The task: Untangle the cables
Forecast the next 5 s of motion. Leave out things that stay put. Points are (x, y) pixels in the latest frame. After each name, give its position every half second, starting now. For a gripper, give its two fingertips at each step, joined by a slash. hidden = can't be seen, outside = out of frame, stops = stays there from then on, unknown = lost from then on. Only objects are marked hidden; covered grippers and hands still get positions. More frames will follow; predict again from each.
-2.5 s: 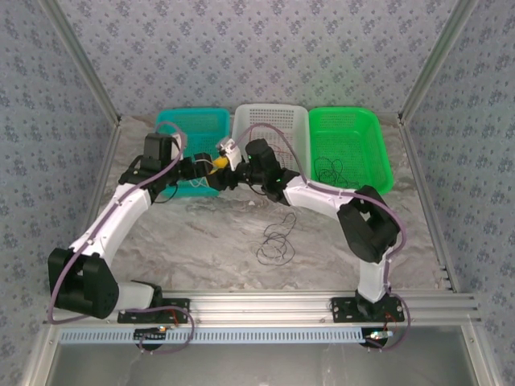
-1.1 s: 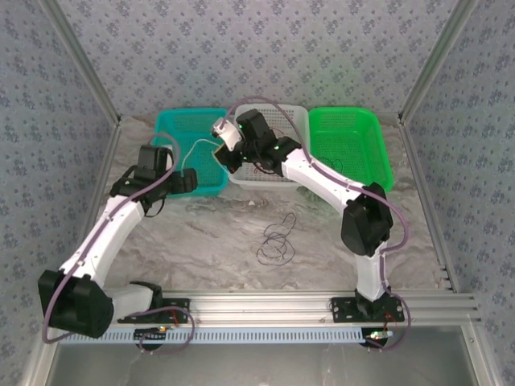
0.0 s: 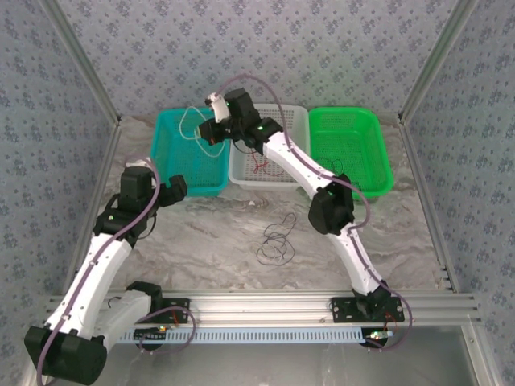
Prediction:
white cable: (200, 133) (183, 176) stops
white cable: (274, 240) (274, 240) (274, 240) (274, 240) (274, 240) (274, 240) (274, 239) (274, 235) (272, 224) (273, 219) (274, 213)
robot's left gripper: (149, 190)/(178, 181) (155, 193)/(184, 185) (160, 193)/(188, 186) (203, 202)/(230, 207) (207, 209)/(234, 215) (209, 211)/(235, 218) (210, 208)/(236, 215) (216, 203)/(242, 211) (236, 204)/(256, 215) (257, 222)/(264, 230) (252, 212)/(252, 212)
robot's right gripper: (199, 130)/(200, 130) (194, 152)/(212, 149) (198, 164)/(213, 155) (271, 217)/(286, 208) (280, 235)/(294, 232) (278, 256)/(290, 255) (281, 251)/(282, 251) (292, 232)/(293, 232) (290, 221)/(291, 221) (290, 217)/(290, 217) (298, 217)/(299, 217)

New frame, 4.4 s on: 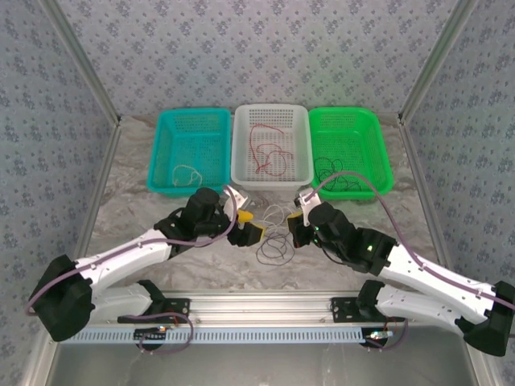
white cable: (273, 220) (276, 213) (264, 208) (254, 197) (255, 189) (251, 186) (246, 174) (243, 164) (239, 163) stops
robot's left gripper: (253, 218)/(265, 230) (256, 216)/(256, 216) (245, 205)/(245, 205) (243, 189)/(243, 189) (246, 183)/(246, 183) (246, 180)/(246, 180) (239, 171)/(239, 171) (227, 154)/(228, 155) (224, 150)/(225, 151) (224, 147)/(225, 147) (230, 146)/(230, 146)
robot's right gripper: (289, 218)/(290, 218) (297, 215)/(297, 215) (291, 225)/(309, 224) (279, 228)/(303, 219) (259, 213)/(288, 197) (255, 185)/(275, 175) (263, 178)/(273, 174) (267, 179)/(273, 177) (265, 190)/(271, 188) (261, 209)/(283, 196) (246, 219)/(265, 200)

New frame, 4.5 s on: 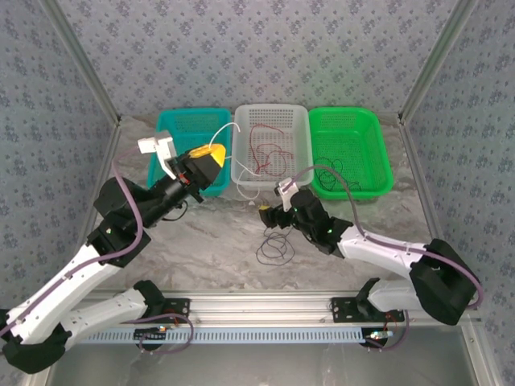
white cable: (237, 162) (238, 161) (240, 159) (242, 158) (235, 156) (224, 159) (215, 150) (216, 152) (215, 150) (212, 148) (201, 148)
robot's left gripper: (223, 147)/(223, 148) (230, 146)/(230, 146) (229, 145)/(229, 146) (229, 145)/(229, 146) (224, 145)/(225, 145) (211, 140)/(212, 140) (202, 134)/(203, 134) (202, 134)/(203, 134) (202, 133)/(203, 134) (201, 135)/(201, 135) (185, 120)/(186, 120)
robot's right gripper: (263, 207)/(284, 196) (247, 218)/(267, 200) (247, 204)/(269, 188) (243, 200)/(265, 183) (245, 184)/(251, 179) (249, 194)/(250, 194) (234, 214)/(250, 199) (227, 203)/(248, 184) (215, 188)/(237, 167) (218, 178)/(219, 177) (222, 199)/(223, 199)

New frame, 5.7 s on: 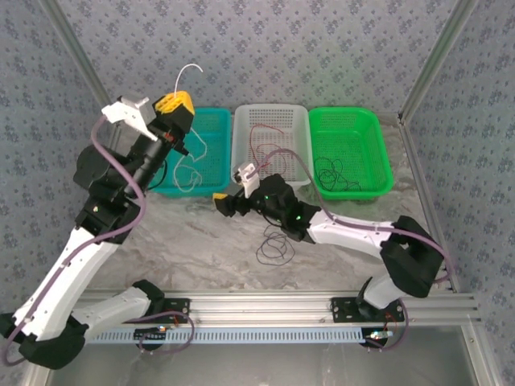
white cable: (190, 133) (190, 118) (192, 143) (194, 168) (198, 172) stops
thin black cable: (276, 242) (276, 242) (276, 242) (276, 242) (277, 242) (278, 242) (281, 240) (282, 238) (282, 235) (281, 233) (286, 224)
robot's left gripper: (185, 94)/(186, 94) (166, 76)/(168, 76) (181, 101)/(182, 101) (179, 139)/(187, 134) (175, 159)/(199, 147) (169, 165)/(194, 154) (180, 175)/(207, 168) (232, 180)/(251, 190) (271, 205)/(280, 225) (284, 210)/(288, 219) (285, 203)/(285, 203)
robot's right gripper: (215, 194)/(234, 178) (257, 208)/(280, 193) (290, 226)/(315, 217) (295, 234)/(318, 229) (290, 247)/(307, 244) (295, 255)/(297, 255) (296, 238)/(297, 237) (297, 231)/(298, 231) (297, 227)/(297, 227) (294, 224)/(294, 224) (294, 224)/(304, 218)

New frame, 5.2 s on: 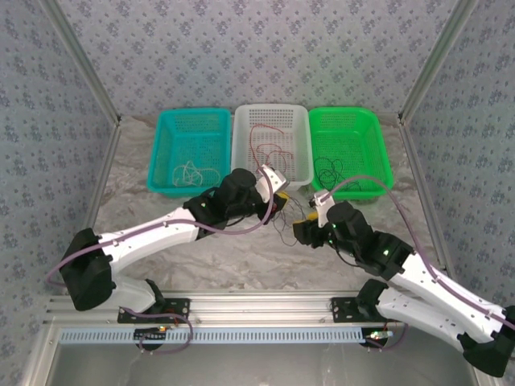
thin black cable: (288, 220) (286, 214) (291, 211) (280, 208) (268, 210) (260, 211) (252, 213) (244, 216) (240, 215) (236, 191) (225, 177)
robot's left gripper: (287, 197)/(287, 197) (282, 198)/(282, 198) (260, 188)/(260, 188) (235, 192)/(235, 192) (210, 182)/(210, 182) (196, 171)/(196, 171) (211, 174)/(211, 174) (225, 171)/(225, 171) (232, 167)/(232, 167) (226, 153)/(226, 153) (203, 139)/(203, 139)
robot's right gripper: (295, 223)/(308, 217) (313, 216)/(322, 215) (337, 226)/(344, 226) (336, 227)/(339, 227) (337, 223)/(339, 223) (335, 227)/(341, 227) (289, 231)/(314, 222) (261, 228)/(286, 214) (242, 220)/(267, 205) (244, 201)/(260, 195) (257, 204)/(269, 201)

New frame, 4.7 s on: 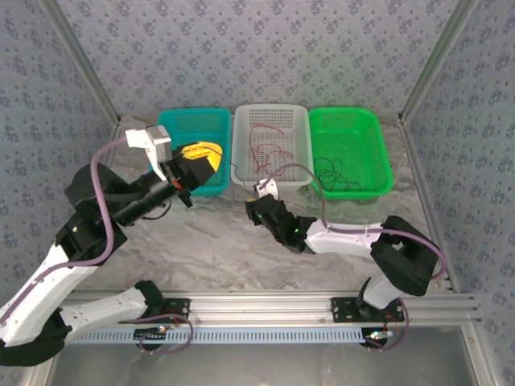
thin black cable: (234, 178) (218, 177) (203, 175) (202, 182) (208, 188) (208, 183) (208, 178) (210, 179) (210, 181) (249, 154) (311, 116)
robot's left gripper: (220, 148)/(220, 148) (184, 130)/(184, 130) (152, 116)/(152, 116) (126, 100)/(126, 100) (156, 105)/(156, 105) (172, 108)/(172, 108) (186, 105)/(186, 105) (185, 106)/(186, 107) (182, 112)/(183, 112) (150, 115)/(178, 127) (172, 129)/(211, 145)
robot's right gripper: (251, 200)/(264, 196) (259, 208)/(270, 206) (272, 229)/(279, 227) (274, 246)/(285, 240) (277, 241)/(301, 226) (280, 240)/(304, 224) (232, 228)/(254, 204) (214, 225)/(233, 198) (201, 209)/(215, 189) (241, 161)/(241, 161) (316, 88)/(317, 88)

